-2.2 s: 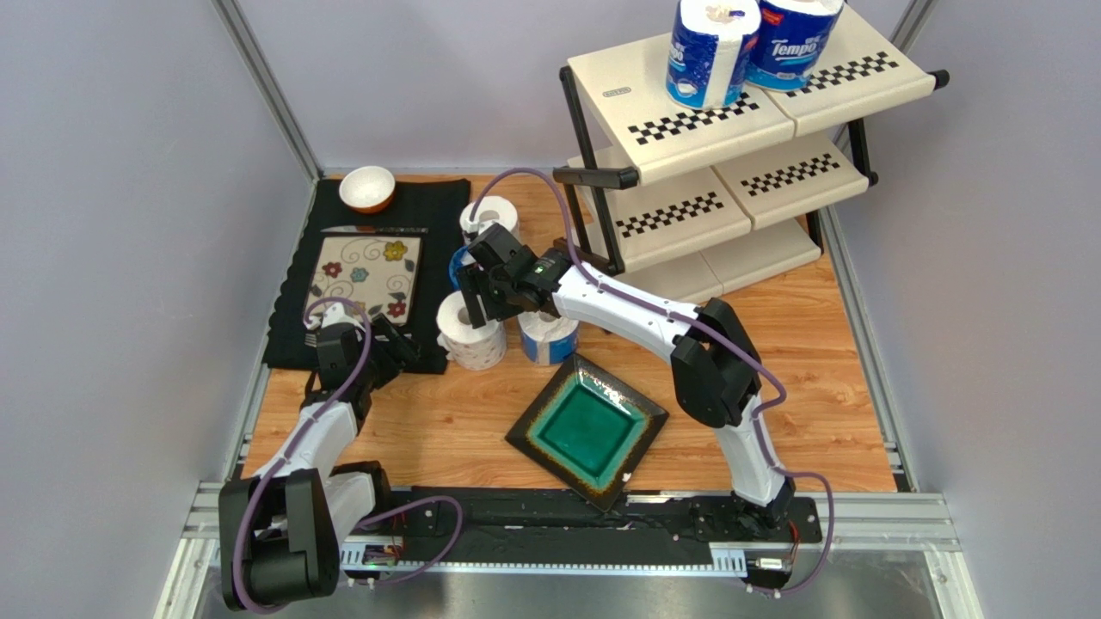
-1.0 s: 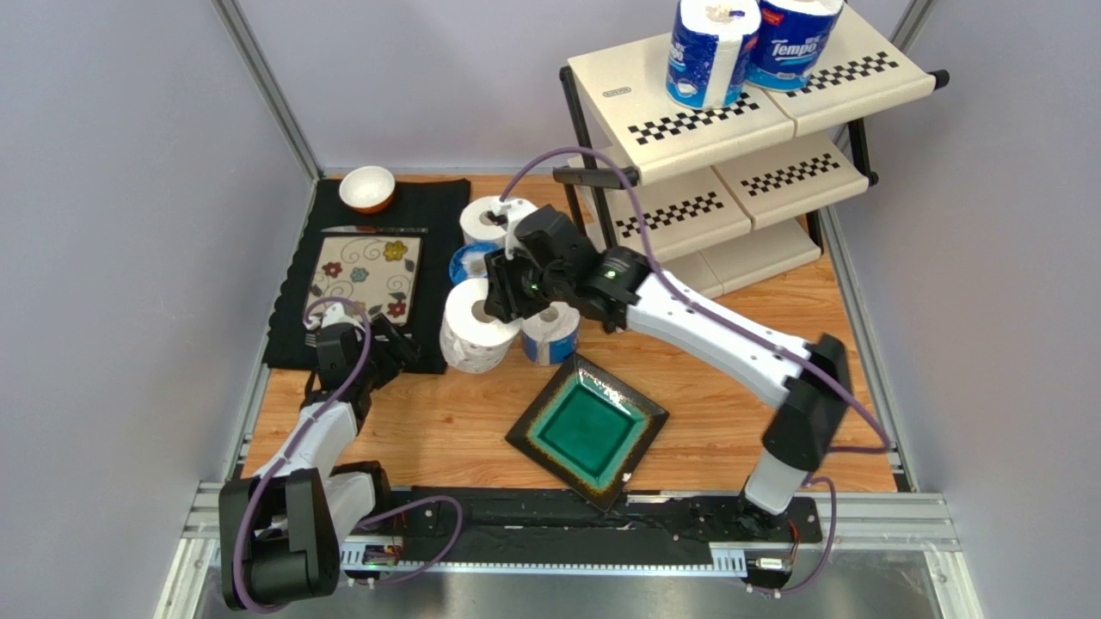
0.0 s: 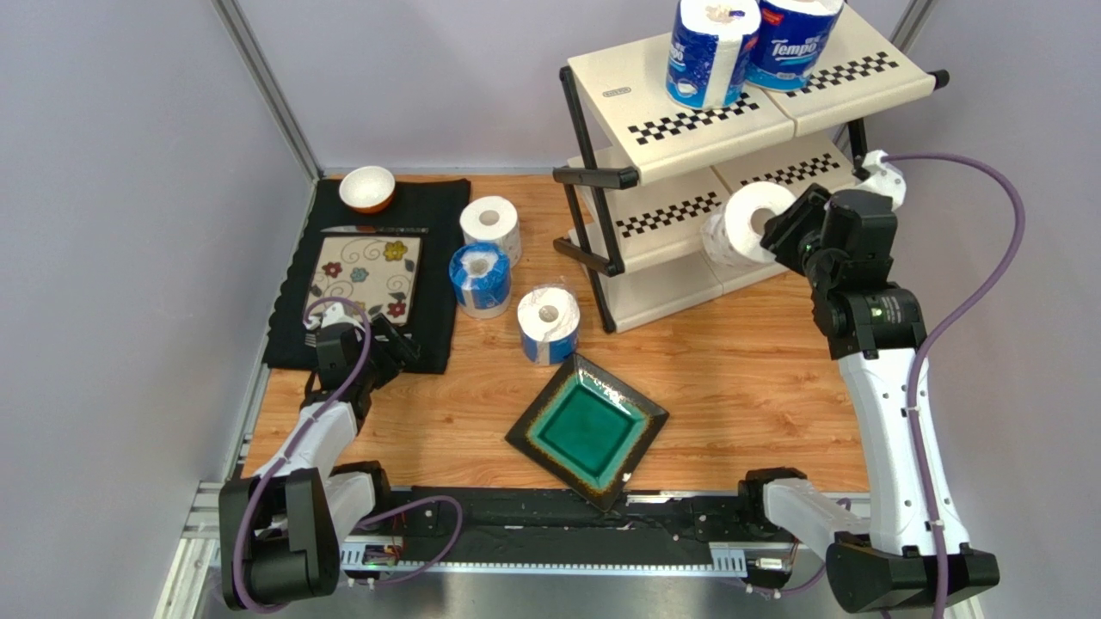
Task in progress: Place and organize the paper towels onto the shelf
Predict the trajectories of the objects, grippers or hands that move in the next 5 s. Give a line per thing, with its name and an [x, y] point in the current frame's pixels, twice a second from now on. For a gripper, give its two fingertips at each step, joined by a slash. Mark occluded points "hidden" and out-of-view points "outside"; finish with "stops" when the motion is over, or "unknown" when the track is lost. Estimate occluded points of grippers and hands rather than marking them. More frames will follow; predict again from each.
white dotted paper roll: [748, 225] [787, 193] [786, 167] [777, 167] [767, 165] [758, 160] stops
robot's right gripper: [769, 224]/[787, 234] [811, 193]/[825, 207] [813, 160]/[826, 174] [801, 163]/[813, 176] [795, 156]/[811, 173] [794, 148]/[812, 167] [795, 155]/[813, 174] [779, 219]/[798, 237] [720, 214]/[742, 208] [487, 252]/[515, 231] [432, 229]/[464, 215]

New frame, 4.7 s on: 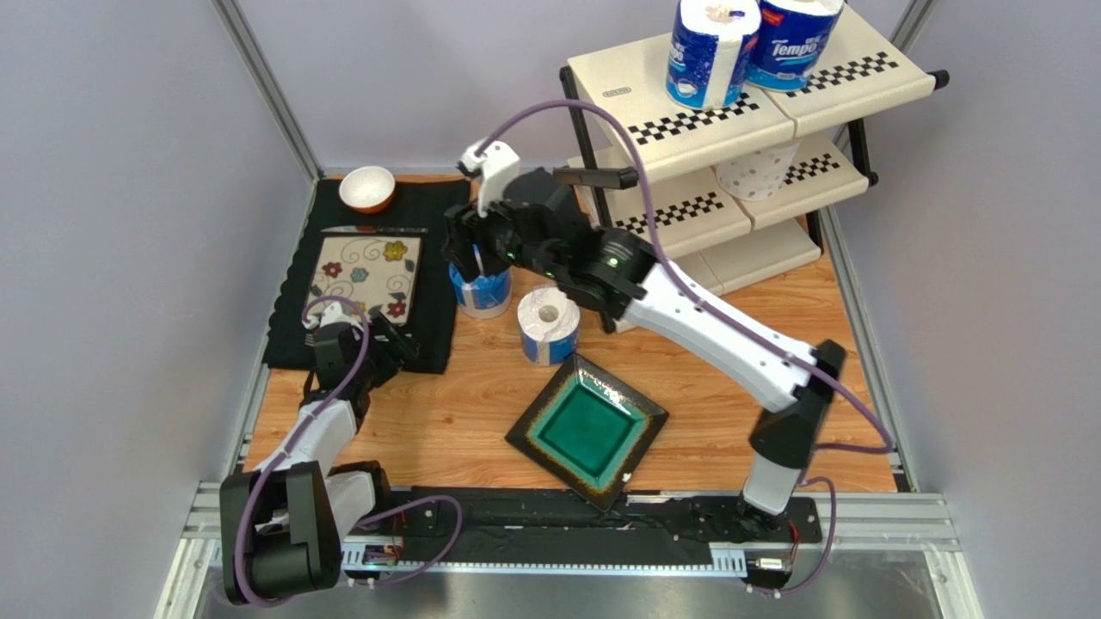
white dotted paper roll: hidden [490, 230] [490, 230] [490, 230] [490, 230] [489, 230] [488, 230] [487, 230] [487, 230] [478, 206] [463, 235]
robot's right gripper: [446, 250]/[475, 231] [474, 213]/[504, 207] [492, 200]/[521, 198] [499, 216]/[527, 213] [499, 221]/[526, 219] [495, 217]/[522, 215] [490, 213]/[517, 211] [492, 216]/[516, 214] [497, 214]/[510, 213] [494, 190]/[508, 189] [451, 207]/[466, 201]

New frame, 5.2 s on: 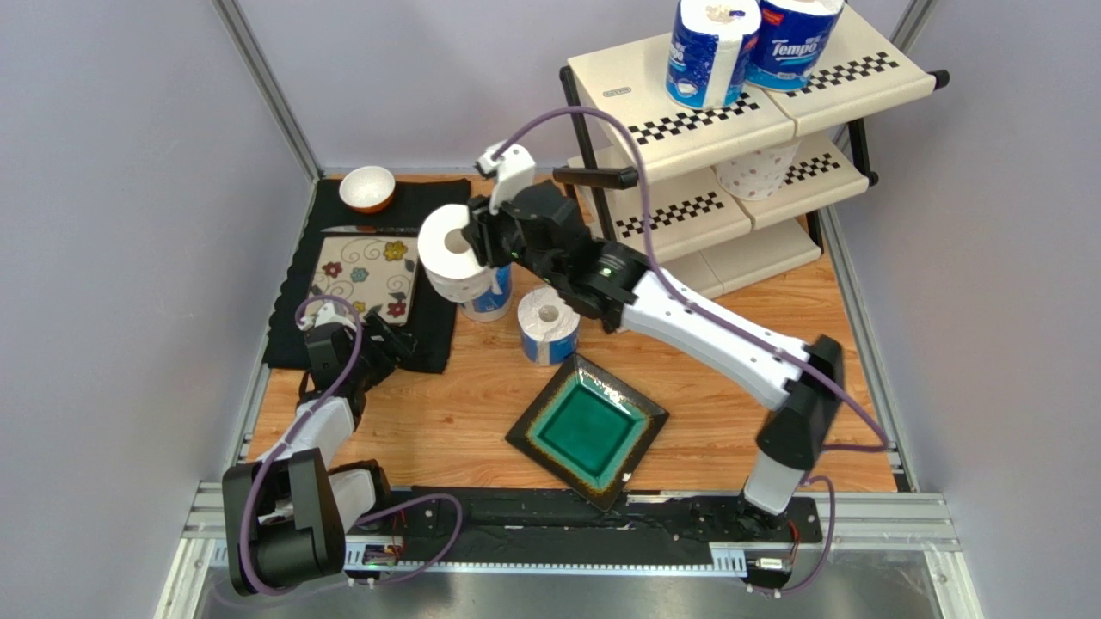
white dotted paper roll: [458, 253] [606, 265] [667, 275] [694, 273] [706, 258] [712, 222] [708, 190] [705, 185] stops
robot's right gripper: [467, 228]/[482, 221] [636, 249]/[652, 244] [688, 259]/[707, 258] [715, 258]/[734, 259] [731, 243]/[748, 247] [741, 200]/[757, 206] [740, 162]/[755, 169] stops

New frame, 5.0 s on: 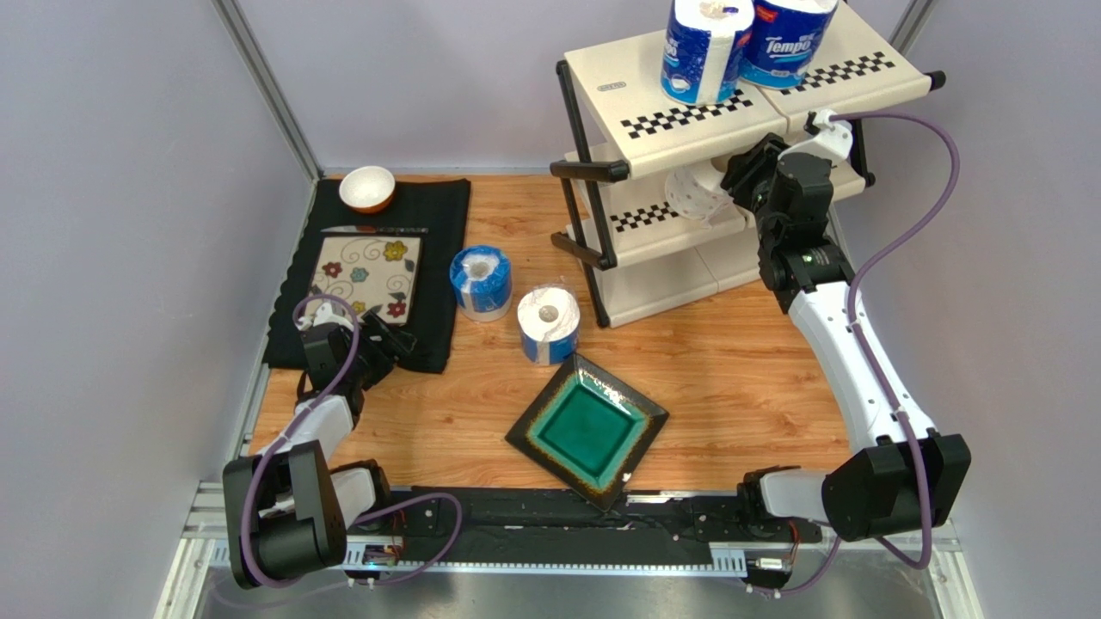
robot's right gripper: [736, 159]/[753, 169] [734, 156]/[756, 168] [755, 149]/[778, 162] [726, 243]/[753, 256] [588, 346]/[622, 348] [553, 324]/[589, 328] [546, 306]/[583, 312] [557, 309]/[592, 316] [559, 309]/[585, 314] stops

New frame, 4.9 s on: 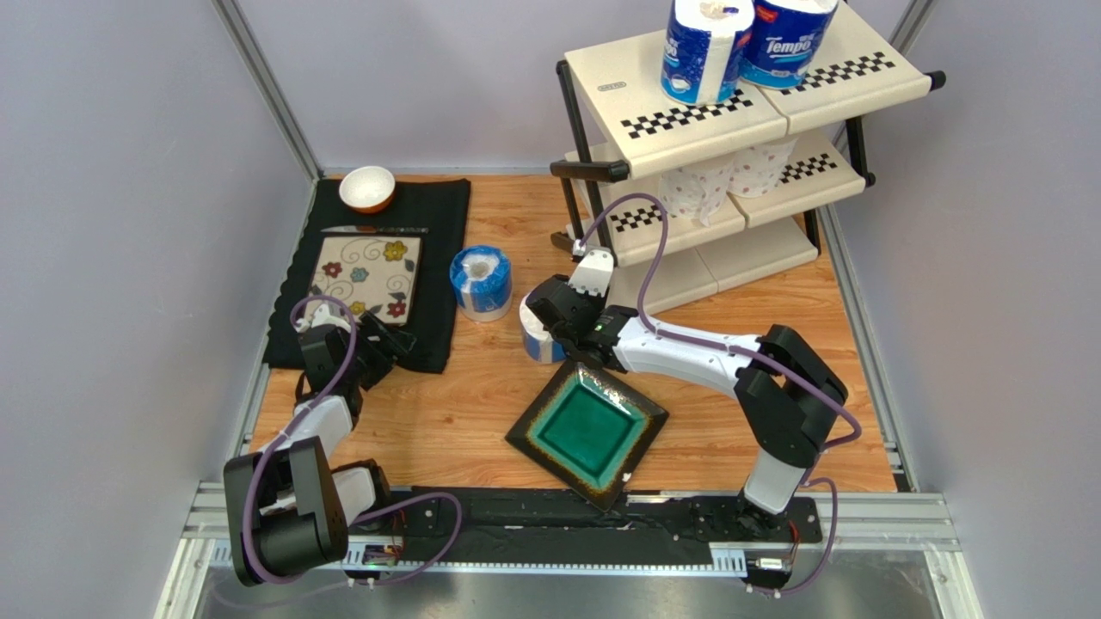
blue-wrapped paper roll with white top: [550, 325] [540, 318] [612, 338] [699, 327] [735, 305] [744, 275] [744, 250] [739, 241] [732, 239] [723, 236] [721, 236]
robot's right gripper: [560, 311]/[581, 315] [552, 305]/[573, 308] [624, 325]/[645, 329] [727, 320]/[745, 332] [756, 299]/[772, 313] [772, 265]/[785, 280] [768, 248]/[781, 262] [764, 242]/[775, 257] [759, 237]/[770, 252] [754, 228]/[768, 248] [767, 230]/[783, 250]

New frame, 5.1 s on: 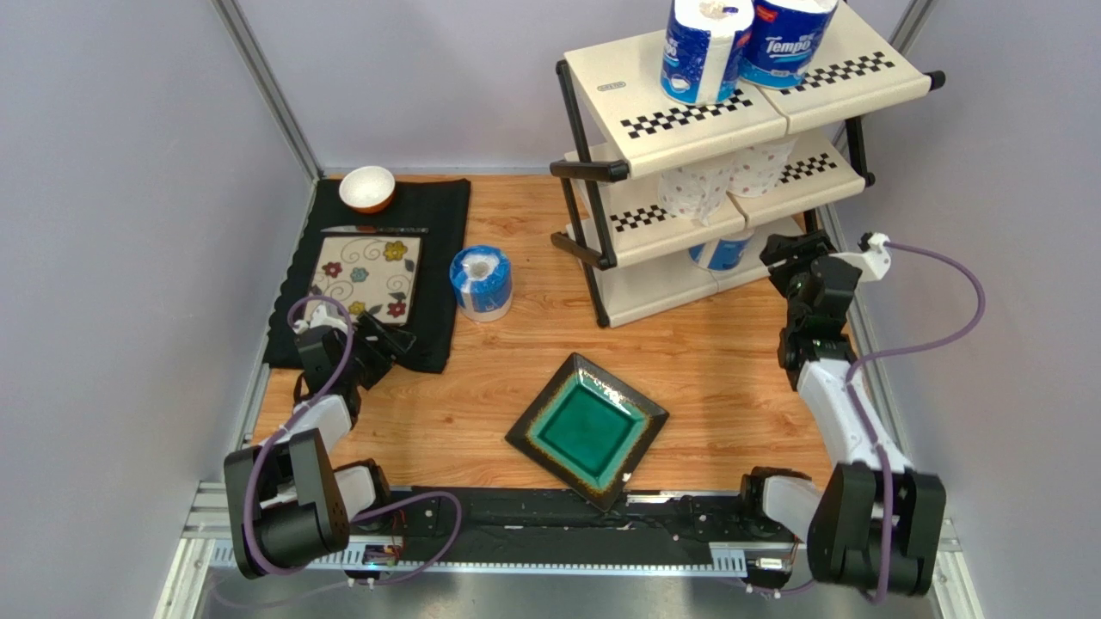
blue-wrapped paper roll with blue top: [482, 284] [482, 284] [482, 284] [482, 284] [482, 284] [482, 284] [482, 284] [488, 296] [496, 351] [646, 334] [682, 304]
robot's right gripper: [773, 236]/[789, 257] [700, 263]/[724, 268] [513, 327]/[540, 307] [457, 271]/[487, 253] [495, 257]/[524, 246] [486, 266]/[514, 255] [484, 270]/[506, 262] [491, 274]/[509, 268] [499, 326]/[517, 313] [663, 327]/[685, 326] [698, 297]/[717, 306]

